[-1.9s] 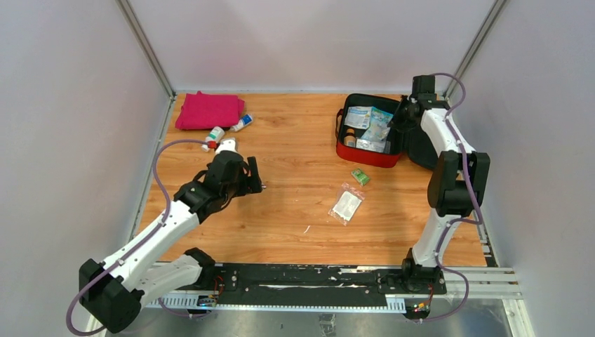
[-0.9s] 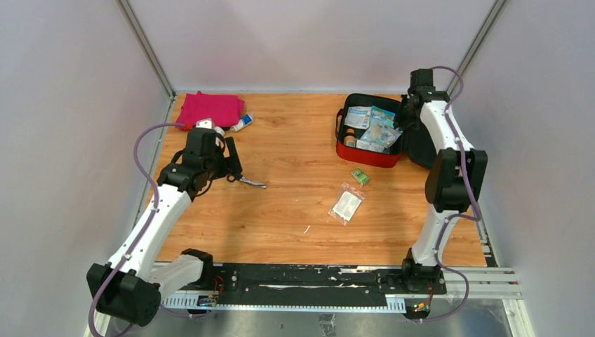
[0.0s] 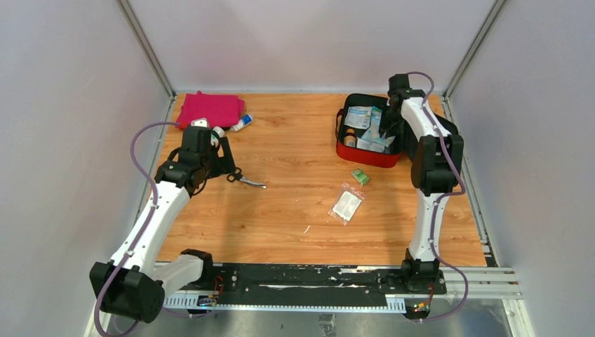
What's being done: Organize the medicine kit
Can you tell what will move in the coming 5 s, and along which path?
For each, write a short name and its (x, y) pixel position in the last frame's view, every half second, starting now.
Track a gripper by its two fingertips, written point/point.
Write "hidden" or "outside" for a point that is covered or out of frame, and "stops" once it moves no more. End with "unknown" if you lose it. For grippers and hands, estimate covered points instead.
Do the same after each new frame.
white bottle with green label: (213, 139) hidden (213, 139) (212, 140) (219, 143) (234, 143) (249, 145) (261, 147) (270, 149) stops
robot's left gripper: (204, 171)/(231, 164) (197, 145)/(223, 138) (197, 134)/(221, 132) (202, 137)/(223, 137) (210, 141)/(224, 140) (224, 138)/(235, 137) (226, 153)/(243, 149) (241, 141)/(265, 141) (255, 148)/(278, 150) (260, 152)/(278, 153) (264, 158)/(276, 158)
robot's right gripper: (381, 136)/(385, 137) (386, 126)/(392, 128) (373, 159)/(384, 162) (372, 166)/(384, 169) (373, 167)/(385, 169) (375, 168)/(386, 171) (374, 172)/(385, 176) (374, 177)/(387, 183) (374, 179)/(387, 183) stops

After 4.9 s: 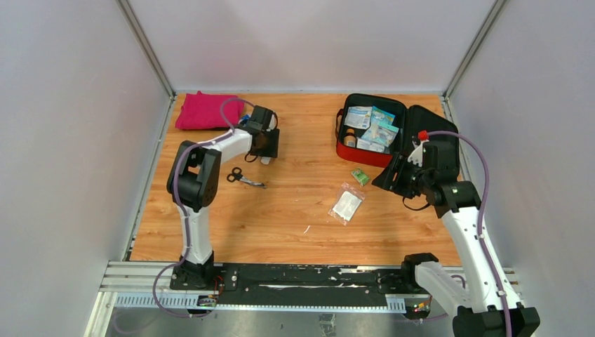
white bottle with green label: (268, 151) (284, 160) (304, 176) (311, 183) (311, 185) (311, 186) (321, 179) (342, 159) (363, 139) (371, 132) (368, 136)
robot's left gripper: (263, 155)/(275, 155) (277, 165)/(289, 165) (302, 187)/(312, 187) (309, 191)/(319, 192) (308, 193)/(318, 194) (308, 193)/(319, 194) (305, 189)/(325, 192) (276, 184)/(301, 191) (249, 178)/(277, 188) (245, 178)/(272, 188) (244, 178)/(271, 188)
robot's right gripper: (373, 182)/(386, 186) (365, 180)/(376, 188) (320, 175)/(334, 186) (314, 173)/(324, 181) (308, 177)/(316, 183) (303, 182)/(311, 187) (314, 173)/(323, 178) (378, 129)/(389, 134) (375, 118)/(386, 121) (365, 132)/(376, 133) (365, 136)/(382, 136)

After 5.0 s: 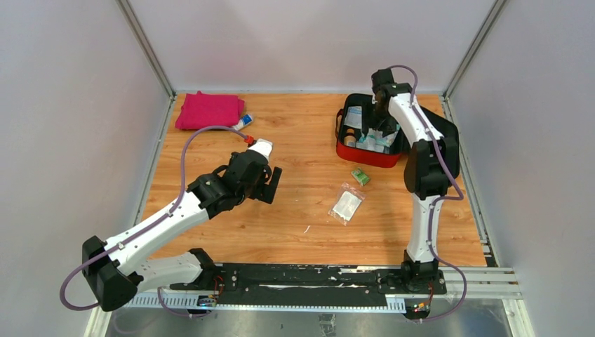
small green box: (360, 176) (360, 176) (360, 176) (360, 176) (359, 177) (358, 178) (355, 167) (374, 137) (383, 143) (387, 146) hidden
robot's left gripper: (244, 178)/(271, 188) (238, 192)/(267, 195) (234, 185)/(263, 190) (229, 182)/(258, 189) (229, 182)/(258, 189) (229, 182)/(258, 189) (229, 182)/(258, 189) (229, 182)/(258, 189) (227, 181)/(256, 188) (214, 190)/(241, 183) (222, 186)/(245, 175)
robot's right gripper: (366, 136)/(382, 136) (360, 147)/(378, 145) (357, 173)/(375, 169) (352, 177)/(369, 172) (354, 179)/(367, 174) (352, 179)/(360, 177) (349, 166)/(357, 163) (368, 129)/(376, 129) (376, 138)/(390, 137) (377, 133)/(394, 135) (365, 160)/(380, 163)

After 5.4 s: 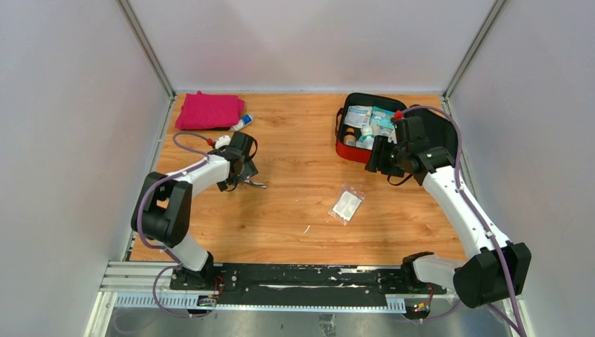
black-handled scissors: (244, 179) (244, 179) (254, 180) (275, 197) (281, 204) (282, 204) (286, 207) (291, 211) (291, 211) (291, 212) (299, 196)
robot's left gripper: (227, 186)/(248, 175) (236, 181)/(251, 174) (246, 185)/(254, 182) (272, 199)/(276, 200) (270, 209)/(281, 211) (272, 212)/(278, 212) (277, 213)/(280, 214) (282, 220)/(285, 221) (283, 221)/(286, 221) (283, 220)/(286, 221) (278, 204)/(294, 206)
robot's right gripper: (366, 167)/(381, 170) (367, 172)/(381, 175) (367, 173)/(381, 175) (367, 173)/(381, 176) (368, 177)/(381, 180) (367, 178)/(381, 181) (355, 181)/(368, 183) (319, 197)/(330, 201) (301, 202)/(310, 207) (294, 200)/(295, 201) (300, 193)/(301, 193)

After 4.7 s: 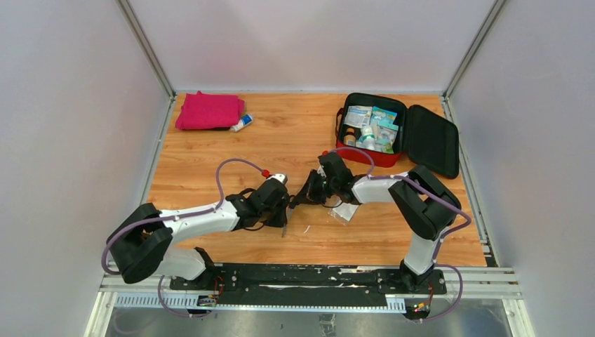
red medicine case with black lid: (396, 133) (396, 133) (396, 133) (396, 133) (396, 133) (396, 133) (388, 141) (379, 150) (373, 157) stops
teal plastic packet: (380, 133) (380, 133) (380, 133) (380, 133) (380, 133) (380, 133) (372, 144) (364, 156) hidden (355, 163) (355, 163)
white bottle with green label: (367, 137) (367, 137) (367, 137) (367, 137) (367, 137) (367, 137) hidden hidden hidden (346, 170) (346, 170)
small green box: (387, 146) (387, 146) (387, 146) (387, 146) (387, 146) (387, 146) (382, 158) (377, 170) (373, 176) hidden hidden
black-handled scissors: (290, 212) (303, 187) (335, 151) (367, 115) (366, 115) (361, 128) (350, 142) (338, 156) (335, 166) stops
clear bag with white gauze: (346, 205) (346, 205) (346, 205) (346, 205) (346, 205) (346, 205) (347, 208) (348, 211) (350, 219) stops
robot's left gripper: (282, 220)/(287, 221) (273, 200)/(290, 202) (261, 203)/(280, 205) (244, 201)/(265, 202) (237, 200)/(258, 201) (225, 171)/(250, 167) (216, 160)/(240, 153) (214, 157)/(237, 150) (213, 143)/(238, 138) (228, 117)/(253, 119) (240, 113)/(258, 120)
robot's right gripper: (294, 200)/(295, 200) (306, 177)/(307, 177) (375, 125)/(376, 126) (368, 108)/(368, 108) (361, 108)/(369, 112) (373, 117)/(380, 119) (355, 145)/(360, 145) (338, 174)/(343, 173) (336, 178)/(343, 176) (346, 183)/(356, 181) (349, 193)/(358, 191)

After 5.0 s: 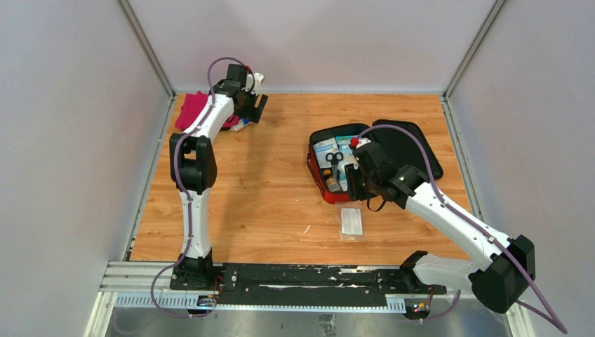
red medicine case with black lid: (373, 158) (373, 158) (373, 158) (373, 158) (373, 158) (373, 158) (373, 158) (373, 158) (373, 158) (369, 160) (351, 163)
teal plastic packet: (355, 163) (355, 163) (355, 163) (355, 163) (355, 163) (355, 163) (355, 163) (355, 163) (355, 163) (352, 164) (335, 168)
white bottle with green label: (346, 170) (346, 170) (346, 170) (346, 170) (347, 171) (348, 171) (348, 171) (348, 171) (348, 171) (344, 173) (327, 176)
small green box: hidden hidden hidden hidden hidden (373, 177) (373, 177) (373, 177) hidden (369, 178) (351, 182)
black-handled scissors: (335, 167) (335, 167) (335, 167) (335, 167) (335, 167) (335, 167) (335, 167) (335, 167) (335, 167) (330, 169) (313, 173)
white roll with blue label: (242, 122) (242, 122) (243, 123) (245, 127) (256, 126) (309, 143) (326, 153) (332, 160) (332, 160) hidden hidden
robot's left gripper: (240, 113)/(258, 121) (244, 119)/(259, 126) (241, 120)/(253, 126) (245, 125)/(250, 128) (256, 124)/(263, 125) (309, 137)/(314, 135) (325, 150)/(333, 148) (316, 149)/(334, 147) (276, 171)/(297, 171) (242, 198)/(264, 196) (237, 202)/(259, 200)
robot's right gripper: (349, 193)/(358, 190) (345, 194)/(354, 192) (343, 196)/(352, 193) (343, 196)/(351, 193) (361, 181)/(370, 180) (376, 184)/(384, 185) (378, 191)/(387, 192) (371, 195)/(379, 196) (347, 181)/(352, 180) (319, 171)/(322, 170) (285, 182)/(288, 180)

